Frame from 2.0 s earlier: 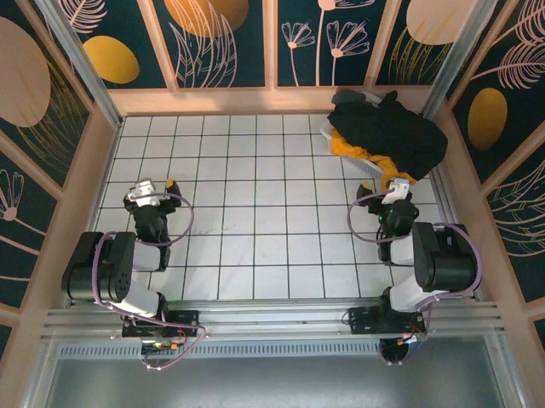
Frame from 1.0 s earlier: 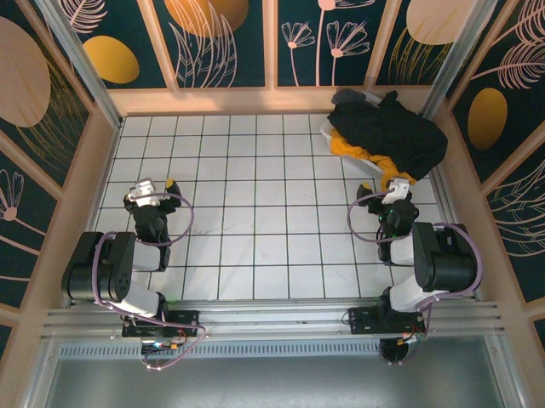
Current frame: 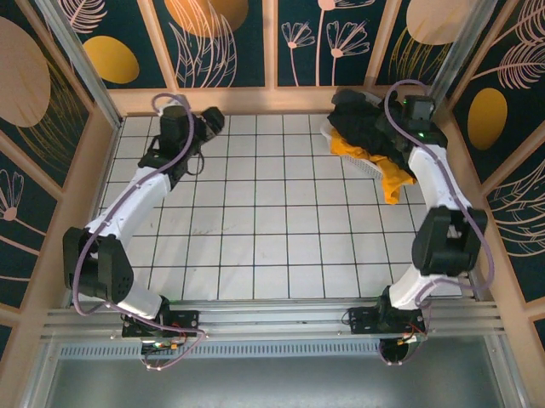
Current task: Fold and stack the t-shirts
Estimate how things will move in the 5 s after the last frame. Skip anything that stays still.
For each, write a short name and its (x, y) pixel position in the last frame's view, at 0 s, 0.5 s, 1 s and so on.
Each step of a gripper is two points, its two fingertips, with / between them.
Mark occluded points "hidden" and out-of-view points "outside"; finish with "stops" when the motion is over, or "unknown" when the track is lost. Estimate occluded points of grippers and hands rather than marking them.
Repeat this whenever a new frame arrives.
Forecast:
black t-shirt: (390, 134) (390, 132) (378, 121) (289, 140) (213, 206) (213, 206) (214, 206) (215, 206) (215, 204) (254, 136) (264, 151)
robot's left gripper: (178, 124)/(198, 110) (221, 130)/(233, 125) (213, 129)/(217, 127) (169, 134)/(176, 130) (149, 177)/(163, 168) (178, 246)/(192, 237) (195, 208)/(212, 194) (201, 193)/(217, 185) (207, 176)/(207, 176) (207, 80)/(208, 80) (174, 96)/(175, 96)
robot's right gripper: (406, 122)/(425, 138) (389, 134)/(389, 134) (427, 72)/(427, 73) (294, 70)/(296, 71) (256, 149)/(275, 151) (272, 197)/(288, 199) (292, 197)/(292, 197) (290, 192)/(302, 195) (289, 181)/(289, 181) (345, 96)/(345, 96) (309, 152)/(310, 152)

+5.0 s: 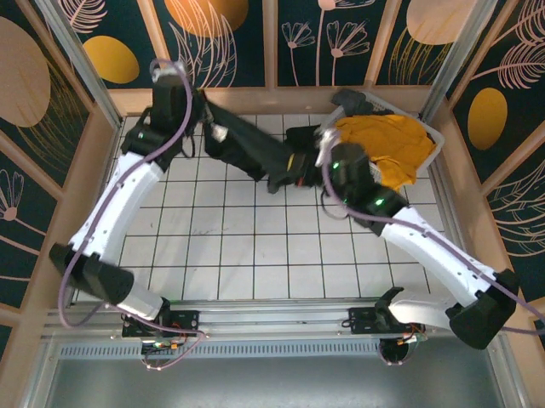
black t-shirt: (264, 151) (251, 182) (240, 201) (236, 205) (236, 206) (237, 206) (233, 206) (235, 205) (242, 202) (241, 205) (234, 213)
robot's left gripper: (175, 94)/(176, 94) (152, 183)/(152, 183) (135, 210)/(155, 201) (166, 247)/(179, 235) (177, 244)/(185, 236) (183, 237)/(185, 235) (172, 230)/(173, 229) (167, 244)/(168, 242) (162, 246)/(163, 245) (163, 247)/(163, 247) (127, 220)/(127, 220)
robot's right gripper: (311, 149)/(311, 149) (242, 243)/(242, 243) (244, 238)/(254, 233) (272, 200)/(284, 199) (275, 200)/(287, 200) (277, 202)/(288, 202) (281, 203)/(291, 203) (274, 195)/(284, 197) (302, 190)/(302, 190) (302, 190)/(302, 190) (266, 207)/(271, 206)

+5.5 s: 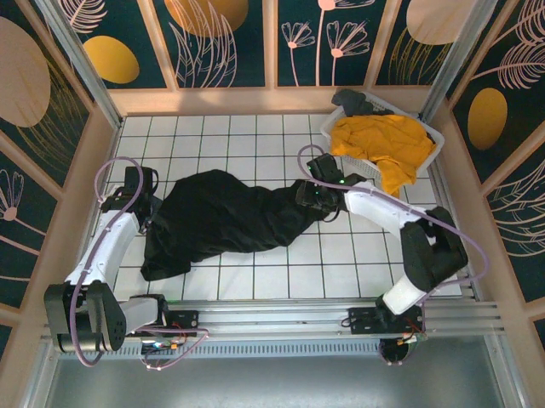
black t-shirt: (227, 221) (227, 221) (234, 201) (245, 167) (251, 176) (246, 178) (232, 176) (218, 173) (230, 151) (237, 120) (213, 97)
robot's left gripper: (124, 213)/(124, 213) (128, 214)/(128, 214) (125, 189)/(125, 189) (98, 173)/(99, 173) (108, 165)/(108, 165) (120, 171)/(120, 171) (122, 173)/(122, 173) (122, 171)/(122, 171) (69, 99)/(70, 99) (37, 107)/(38, 106) (71, 86)/(72, 85)
robot's right gripper: (318, 191)/(334, 195) (304, 200)/(311, 201) (331, 147)/(332, 147) (367, 121)/(367, 121) (363, 113)/(364, 113) (332, 183)/(348, 188) (297, 209)/(315, 209) (309, 188)/(309, 188) (368, 69)/(369, 69) (392, 73)/(392, 73) (352, 49)/(352, 49)

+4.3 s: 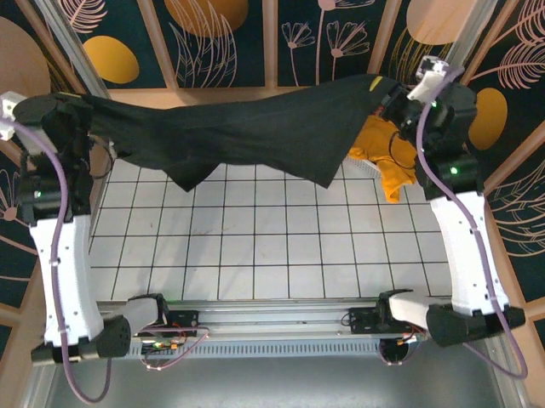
black t-shirt: (247, 129) (223, 106) (199, 83) (209, 141) (214, 174) (213, 175) (224, 180) (233, 184) (230, 185) (222, 191) (220, 196)
robot's left gripper: (41, 109)/(41, 109) (79, 100)/(79, 100) (25, 60)/(25, 59) (102, 217)/(110, 194) (132, 237)/(138, 226) (147, 249)/(150, 244) (139, 259)/(139, 259) (131, 248)/(132, 247) (156, 238)/(157, 236) (120, 256)/(120, 254) (110, 236)/(111, 234)
robot's right gripper: (400, 79)/(400, 79) (355, 70)/(355, 70) (378, 25)/(379, 25) (357, 174)/(375, 190) (326, 196)/(336, 200) (321, 197)/(334, 200) (345, 203)/(351, 205) (361, 193)/(374, 198) (344, 202)/(355, 206) (315, 235)/(324, 236) (346, 202)/(356, 206)

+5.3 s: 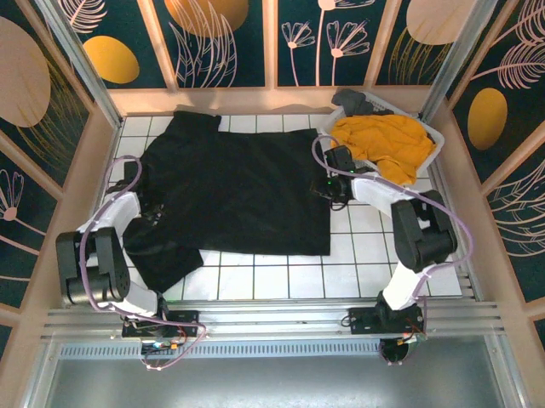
black t-shirt: (220, 196) (213, 205) (210, 206) (209, 207) (209, 207) (209, 207) (209, 207) (209, 207) (209, 207) (209, 207) (219, 204)
white laundry basket: (382, 139) (382, 139) (382, 139) (382, 139) (387, 136) (395, 132) (402, 133) stops
orange t-shirt: (383, 149) (383, 149) (383, 149) (383, 149) (388, 146) (395, 142) (401, 143) stops
dark grey garment: (359, 104) (359, 104) (359, 104) (359, 104) (363, 102) (371, 98) (380, 99) stops
robot's left gripper: (144, 214)/(145, 211) (130, 228)/(131, 226) (122, 226)/(124, 225) (125, 226)/(126, 224) (126, 225)/(127, 224) (128, 221)/(130, 218) stops
robot's right gripper: (332, 186)/(342, 190) (301, 226)/(309, 226) (343, 170)/(353, 174) (336, 160)/(344, 164) (333, 158)/(340, 161) (341, 149)/(347, 151) (346, 146)/(355, 149) (333, 172)/(344, 176) (331, 166)/(338, 168) (336, 167)/(336, 167) (343, 147)/(344, 147)

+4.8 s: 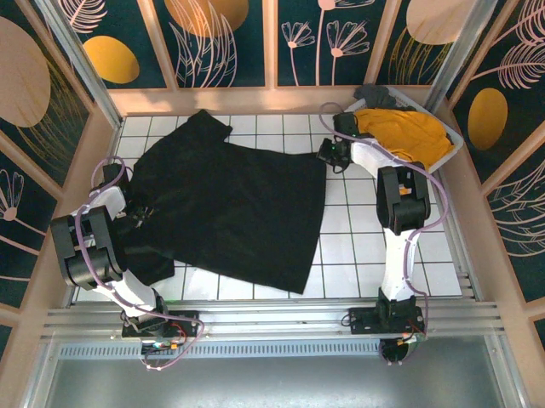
black t-shirt: (213, 206) (228, 201) (228, 201) (228, 201) (228, 201) (228, 201) (229, 200) (231, 199) (234, 198) (237, 197) (240, 195)
robot's left gripper: (131, 220)/(133, 218) (131, 220)/(132, 217) (134, 217)/(136, 215) (176, 213)/(178, 211) (179, 209)/(181, 207) (179, 209)/(181, 207) (178, 209)/(180, 207) (172, 209)/(174, 207) (158, 211)/(161, 208) (147, 212)/(150, 209) (143, 213)/(146, 210)
robot's right gripper: (340, 156)/(340, 156) (350, 143)/(350, 143) (350, 177)/(361, 183) (339, 237)/(351, 242) (339, 236)/(343, 238) (340, 231)/(340, 231) (338, 216)/(339, 216) (350, 213)/(350, 213) (359, 210)/(359, 210) (364, 198)/(364, 198) (363, 187)/(363, 187)

